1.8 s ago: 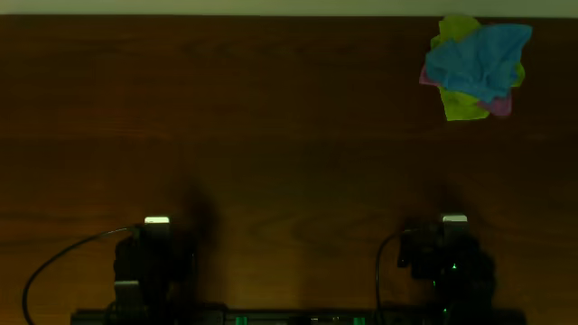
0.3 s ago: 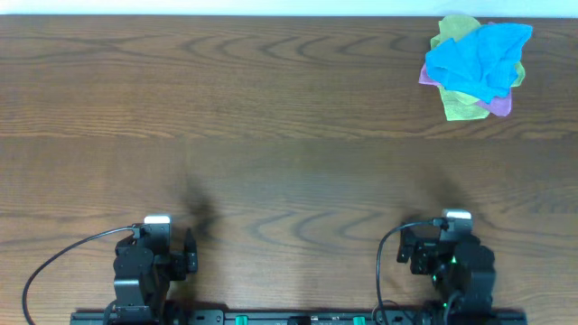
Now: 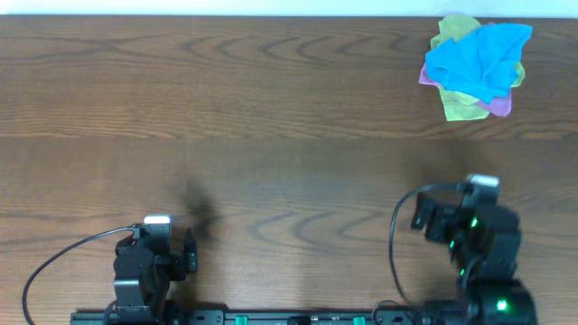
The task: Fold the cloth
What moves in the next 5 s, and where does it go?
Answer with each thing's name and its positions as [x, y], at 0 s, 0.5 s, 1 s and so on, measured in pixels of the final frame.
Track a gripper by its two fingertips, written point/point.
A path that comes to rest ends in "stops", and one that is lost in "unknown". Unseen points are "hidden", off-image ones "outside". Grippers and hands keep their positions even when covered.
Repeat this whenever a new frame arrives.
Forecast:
blue cloth: [480, 61] [480, 61] [480, 61] [480, 61] [480, 61] [478, 62] [477, 62] [457, 77] [406, 115] [369, 150] [355, 160]
robot's right gripper: [421, 191]/[470, 200] [463, 112]/[511, 129] [487, 76]/[531, 95] [491, 65]/[534, 84] [479, 50]/[516, 68] [474, 63]/[499, 77] [478, 70]/[478, 70] [500, 58]/[500, 58] [420, 104]/[420, 104] [373, 154]/[373, 154] [364, 142]/[364, 142]

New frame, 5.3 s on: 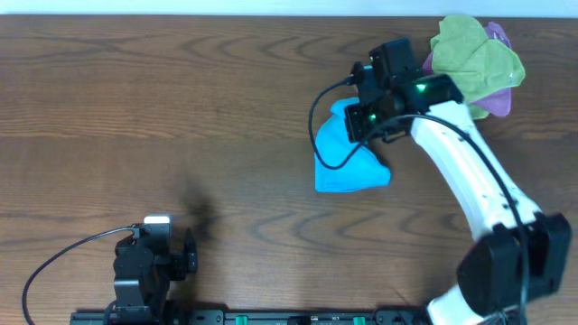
blue cloth: [349, 149] [331, 137] [329, 135] [329, 135] [329, 135] [329, 135] [329, 135] [330, 135] [330, 135] [323, 134] [310, 133]
robot's right gripper: [348, 126]/[348, 126] [312, 110]/[315, 109] [296, 113]/[332, 103] [323, 148]/[358, 130] [329, 179]/[359, 160] [330, 164]/[357, 146] [339, 168]/[351, 160] [335, 174]/[358, 160] [337, 165]/[358, 152] [344, 155]/[353, 149] [344, 140]/[344, 140]

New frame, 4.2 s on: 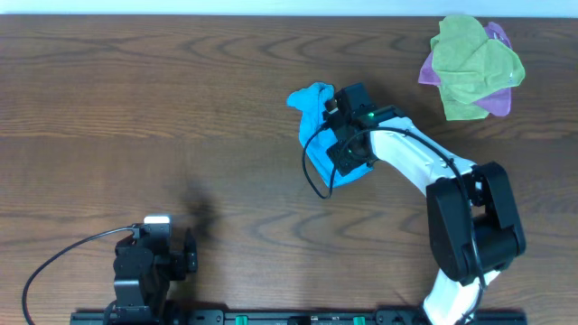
blue cloth: [331, 135] [318, 134] [305, 133] [292, 132] [287, 154] [285, 163] stops
robot's left gripper: [142, 232]/[188, 231] [142, 232]/[188, 231] [142, 232]/[188, 231] [142, 232]/[188, 231] [147, 230]/[192, 231] [152, 216]/[199, 221] [200, 200]/[236, 192] [196, 203]/[228, 179] [203, 224]/[227, 192] [222, 221]/[242, 189] [222, 215]/[241, 183]
robot's right gripper: [338, 164]/[358, 151] [349, 152]/[349, 152] [327, 124]/[327, 124] [258, 169]/[258, 169] [215, 224]/[237, 194] [281, 145]/[316, 125] [336, 173]/[370, 160] [343, 185]/[371, 183] [336, 186]/[361, 189] [334, 184]/[357, 189] [333, 185]/[354, 190]

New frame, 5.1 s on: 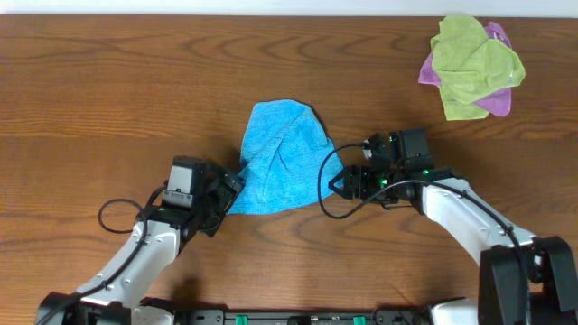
blue cloth: [285, 163] [286, 163] [286, 163] [289, 163] [296, 162] [312, 171] [308, 183] [304, 176] [309, 112] [301, 65] [302, 77]
robot's left gripper: [224, 213]/[243, 181] [232, 206]/[248, 179] [233, 203]/[243, 188] [239, 197]/[240, 196] [256, 188]/[257, 188] [265, 194]/[265, 193] [261, 208]/[262, 207] [249, 176]/[249, 175] [243, 88]/[244, 88] [234, 39]/[234, 38] [234, 64]/[234, 64]
robot's right gripper: [330, 185]/[351, 189] [328, 186]/[350, 190] [327, 191]/[343, 194] [336, 192]/[336, 192] [345, 188]/[345, 188] [363, 203]/[363, 203] [371, 198]/[371, 198] [360, 153]/[360, 153] [372, 81]/[372, 81] [374, 35]/[374, 35] [370, 49]/[370, 49]

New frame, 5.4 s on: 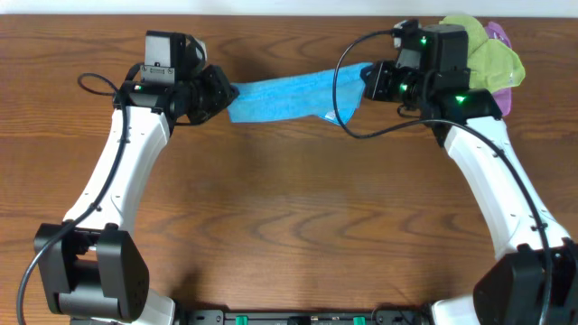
blue cloth: [300, 97] [289, 118] [279, 140] [273, 162] [271, 182] [269, 192] stops
robot's left gripper: [234, 95]/[234, 94] [226, 130]/[227, 130] [220, 159]/[221, 159] [219, 201]/[219, 201] [222, 233]/[223, 233] [202, 250]/[229, 237] [193, 261]/[227, 245] [205, 274]/[235, 254] [211, 273]/[240, 252] [216, 269]/[243, 248] [216, 262]/[244, 241]
robot's right gripper: [364, 74]/[364, 74] [351, 105]/[351, 105] [346, 131]/[346, 131] [338, 161]/[338, 161] [343, 196]/[343, 196] [339, 203]/[354, 200] [342, 209]/[359, 206] [333, 211]/[345, 209] [326, 209]/[337, 207] [324, 206]/[334, 204] [320, 206]/[326, 204]

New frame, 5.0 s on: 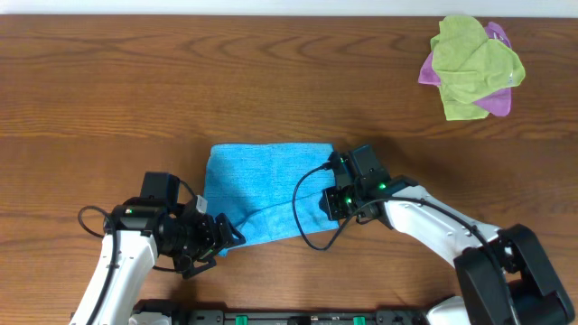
blue cloth: [269, 193] [269, 194] [269, 195] [269, 197] [271, 203] [272, 207] [272, 207] [272, 207] [278, 201] [293, 187] [295, 181]
robot's left gripper: [216, 262]/[244, 241] [213, 259]/[240, 237] [208, 257]/[235, 232] [205, 251]/[232, 226] [205, 247]/[232, 222] [203, 231]/[230, 207] [203, 225]/[229, 201] [204, 224]/[230, 200] [206, 221]/[230, 195] [204, 210]/[229, 184] [206, 210]/[229, 184]
robot's right gripper: [320, 206]/[326, 204] [323, 206]/[323, 206] [324, 217]/[324, 217] [332, 232]/[332, 232] [321, 268]/[329, 263] [307, 251]/[325, 239] [320, 218]/[344, 209] [328, 199]/[344, 196] [335, 187]/[335, 187] [348, 152]/[348, 152] [337, 136]/[358, 135]

